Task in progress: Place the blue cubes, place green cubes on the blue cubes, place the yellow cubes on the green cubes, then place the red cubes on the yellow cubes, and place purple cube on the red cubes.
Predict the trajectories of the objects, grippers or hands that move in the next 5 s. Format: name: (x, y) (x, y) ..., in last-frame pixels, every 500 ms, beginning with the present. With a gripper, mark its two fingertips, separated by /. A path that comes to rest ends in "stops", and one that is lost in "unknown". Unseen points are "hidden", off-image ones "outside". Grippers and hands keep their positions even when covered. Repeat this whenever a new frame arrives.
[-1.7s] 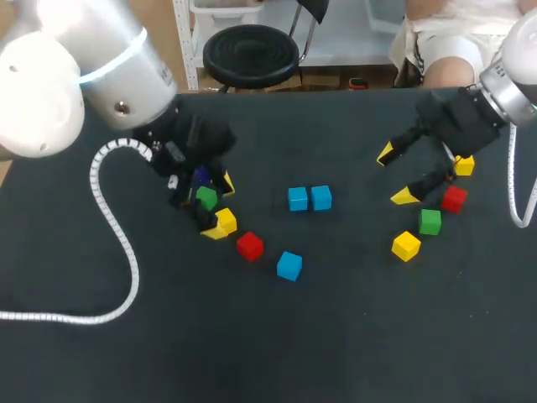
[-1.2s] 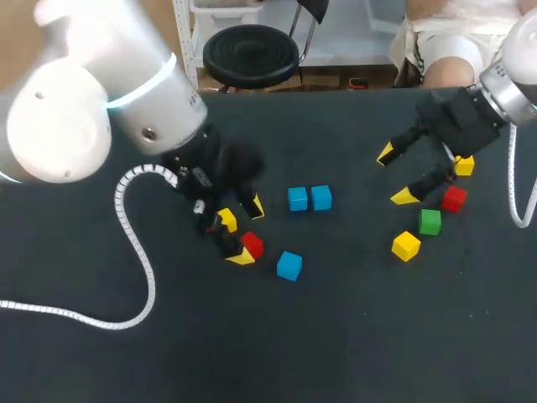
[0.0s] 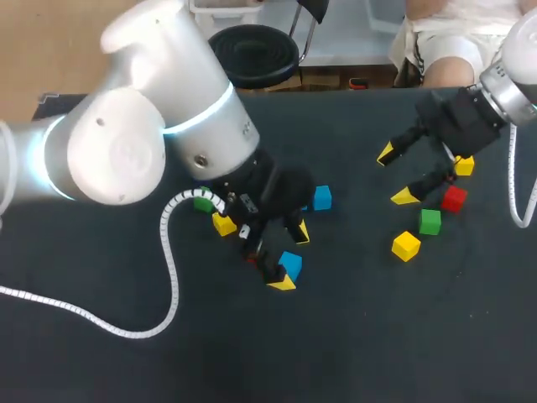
robot's left gripper: (303, 242)/(289, 285) (299, 247)/(287, 293) (302, 246)/(293, 291) (296, 245)/(287, 289) (293, 249)/(284, 294) (297, 247)/(288, 291) (295, 255)/(289, 282) (293, 255)/(288, 281) (288, 247)/(283, 289) stops

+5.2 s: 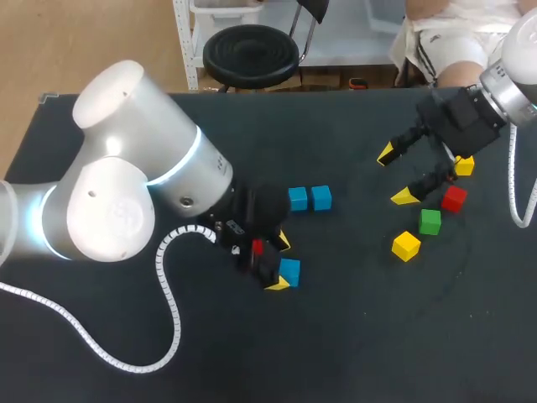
light blue cube: (289, 273) (289, 273) (288, 269) (288, 269) (288, 267) (289, 260) (289, 252) (291, 236) (291, 225) (289, 218) (287, 211)
robot's left gripper: (284, 250)/(283, 286) (289, 250)/(288, 285) (285, 248)/(285, 286) (285, 249)/(284, 282) (283, 247)/(283, 281) (284, 257)/(284, 273) (283, 248)/(285, 263) (289, 228)/(291, 243) (287, 219)/(288, 233) (284, 212)/(286, 226) (282, 203)/(284, 217)

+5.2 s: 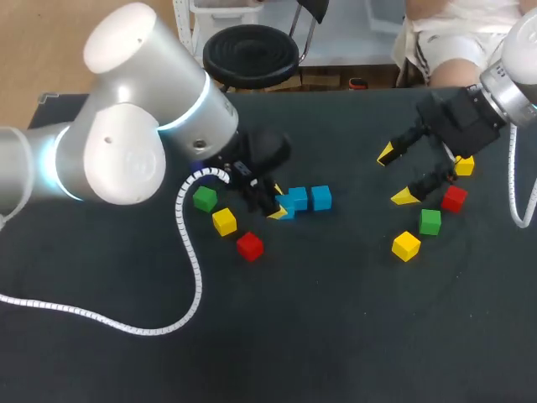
light blue cube: (284, 207) (281, 209) (279, 208) (277, 207) (276, 205) (276, 201) stops
robot's left gripper: (279, 201)/(281, 214) (272, 200)/(274, 213) (271, 202)/(273, 215) (271, 197)/(273, 210) (270, 199)/(272, 211) (271, 194)/(273, 206) stops

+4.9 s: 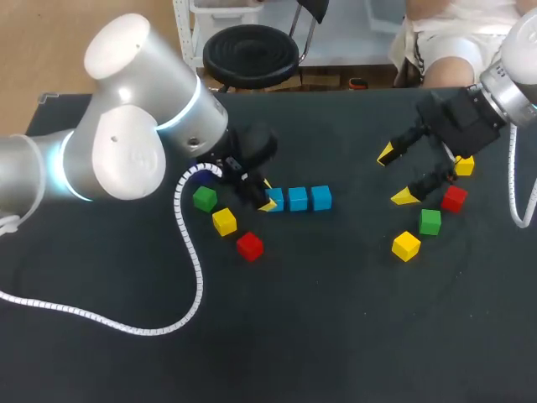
robot's left gripper: (268, 194)/(270, 206) (269, 195)/(271, 207) (268, 194)/(271, 206) (264, 190)/(271, 214) (262, 180)/(270, 213) (257, 176)/(265, 210) (248, 173)/(255, 208) (233, 166)/(239, 200) (226, 160)/(229, 195) (228, 160)/(229, 196) (222, 160)/(221, 196)

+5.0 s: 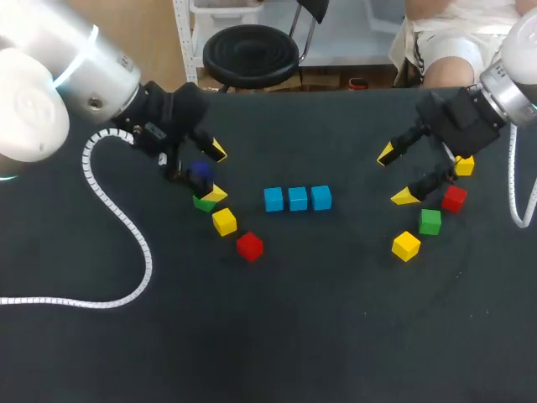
robot's left gripper: (222, 160)/(221, 196) (222, 160)/(221, 197) (240, 159)/(239, 197) (232, 146)/(232, 183) stops
robot's right gripper: (394, 200)/(382, 164) (394, 200)/(382, 164) (394, 200)/(382, 164) (394, 200)/(382, 164) (429, 217)/(415, 183) (445, 248)/(434, 208) (461, 246)/(453, 202) (448, 238)/(439, 197) (439, 237)/(430, 198) (433, 236)/(423, 199) (429, 227)/(423, 207)

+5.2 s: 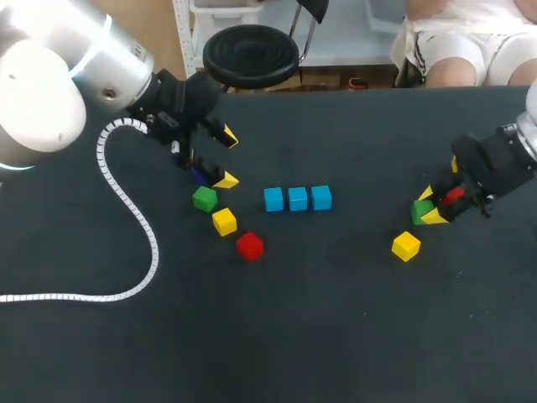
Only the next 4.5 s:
green cube: (423, 212) (407, 191) (382, 174) (371, 169) (355, 171) (323, 176) (314, 183) stops
robot's right gripper: (425, 219)/(421, 207) (412, 194)/(408, 181) (381, 178)/(377, 166) (378, 174)/(374, 163) (354, 177)/(349, 165) (324, 181)/(319, 170) (316, 191)/(312, 181) stops

